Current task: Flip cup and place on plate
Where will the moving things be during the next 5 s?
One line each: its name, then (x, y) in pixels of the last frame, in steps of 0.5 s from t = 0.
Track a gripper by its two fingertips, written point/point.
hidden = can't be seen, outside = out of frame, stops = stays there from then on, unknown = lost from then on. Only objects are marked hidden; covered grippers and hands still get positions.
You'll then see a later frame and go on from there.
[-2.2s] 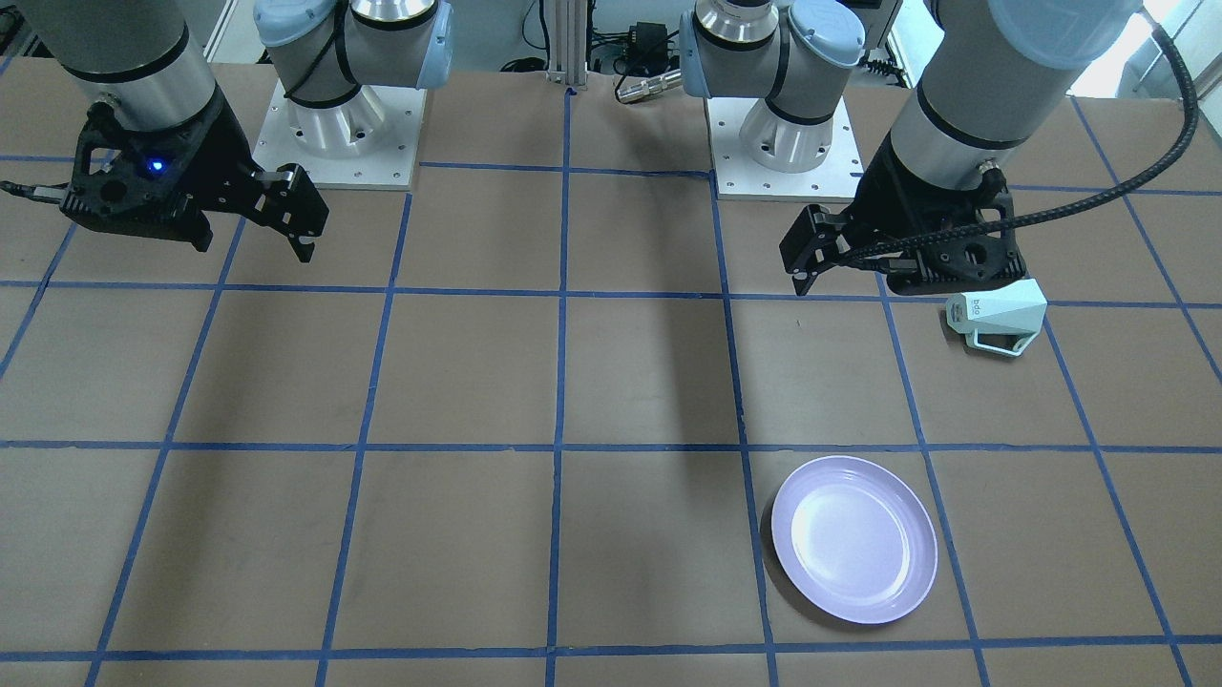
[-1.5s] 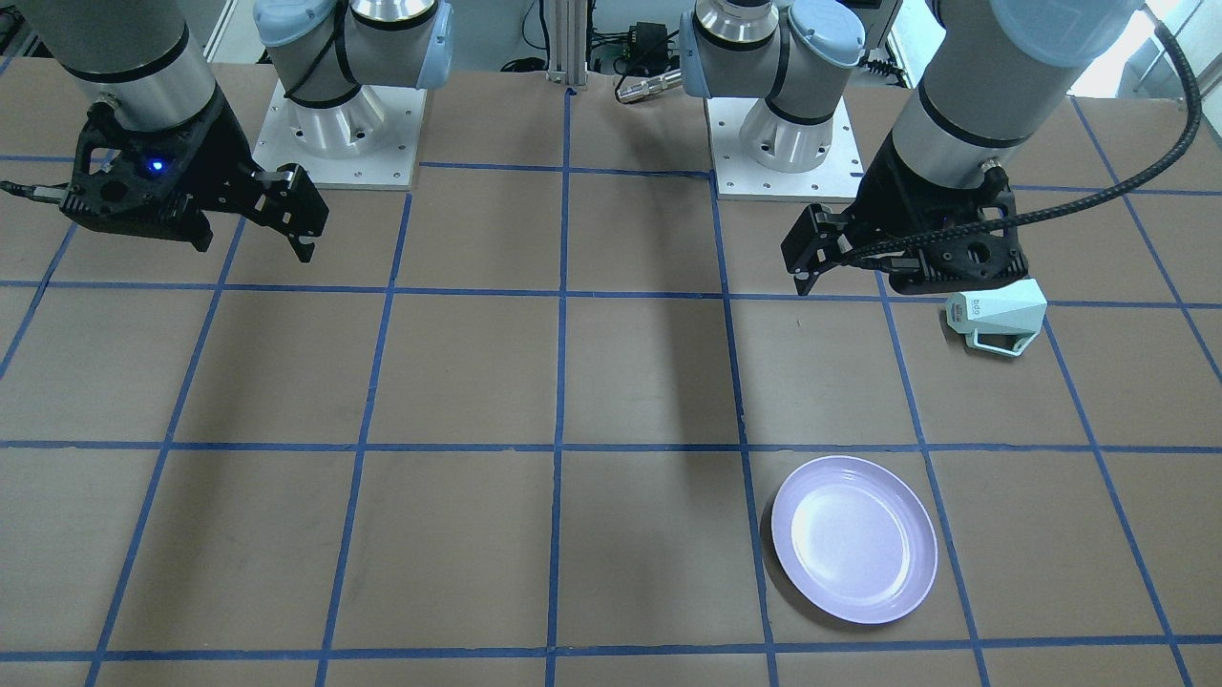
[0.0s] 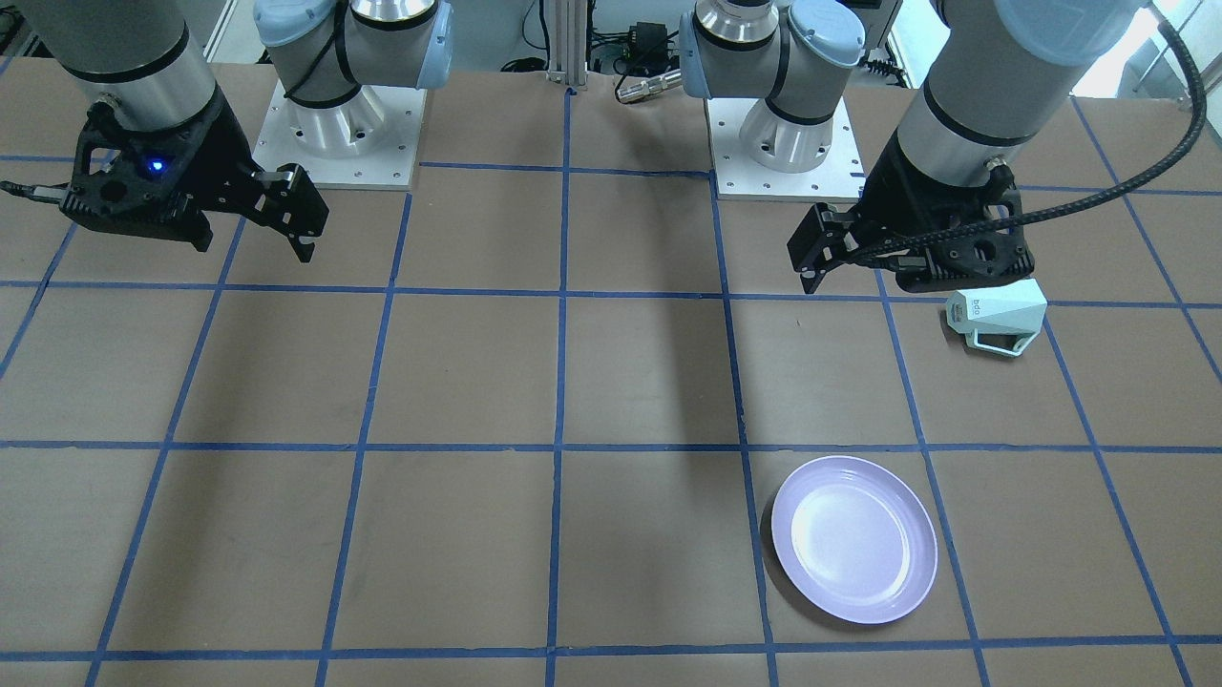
robot's left gripper: (897, 280)/(808, 288) (977, 286)/(896, 305) (1089, 280)/(1017, 303) (1158, 276)/(1098, 289) (1145, 279)/(1098, 279) (1125, 294)/(1083, 280) (1104, 308)/(1069, 284) (1070, 315)/(1043, 288) (1042, 307)/(1021, 280) (1025, 307)/(1007, 279) (1015, 310)/(1000, 285)

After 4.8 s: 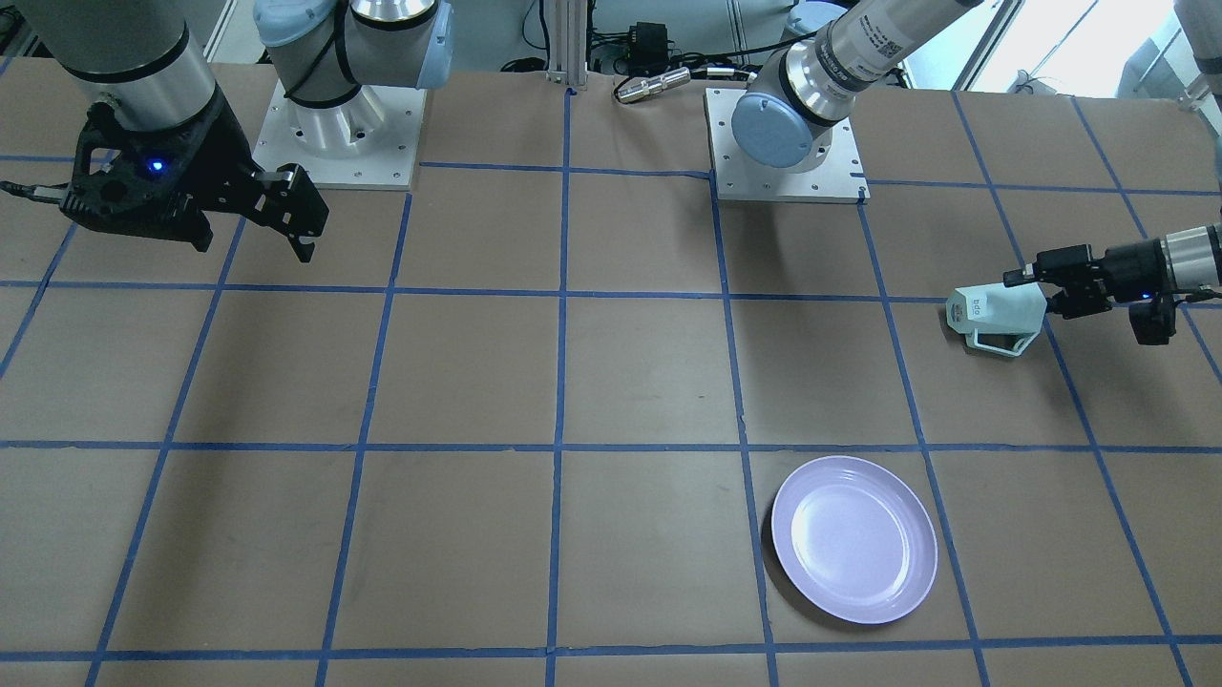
mint green faceted cup: (997, 315) (1016, 316) (1035, 318) (1061, 332) (1099, 368) (1101, 417) (1030, 476) (958, 514) (906, 533) (882, 525) (874, 522)
robot's left gripper: (1019, 310)/(1003, 283) (1009, 305)/(1002, 294) (1026, 303)/(1024, 301) (1055, 302)/(1053, 302) (1102, 330)/(1099, 329) (1084, 386)/(1081, 385) (1004, 452)/(999, 451) (922, 501)/(918, 500) (869, 517)/(865, 516) (854, 512)/(850, 511) (847, 505)/(842, 504)

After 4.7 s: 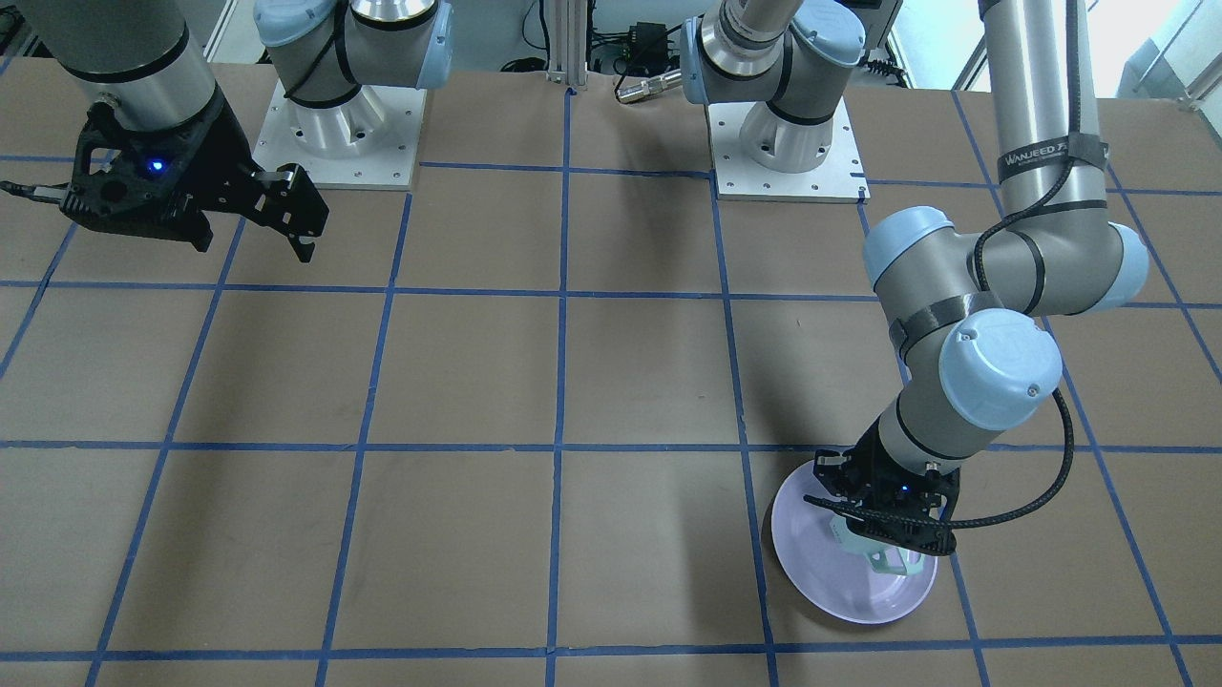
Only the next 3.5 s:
robot's left gripper: (851, 509)/(847, 508) (849, 505)/(839, 502) (880, 505)/(816, 488) (911, 474)/(825, 460) (927, 401)/(836, 396) (901, 351)/(809, 354) (894, 315)/(801, 318) (895, 303)/(803, 305)

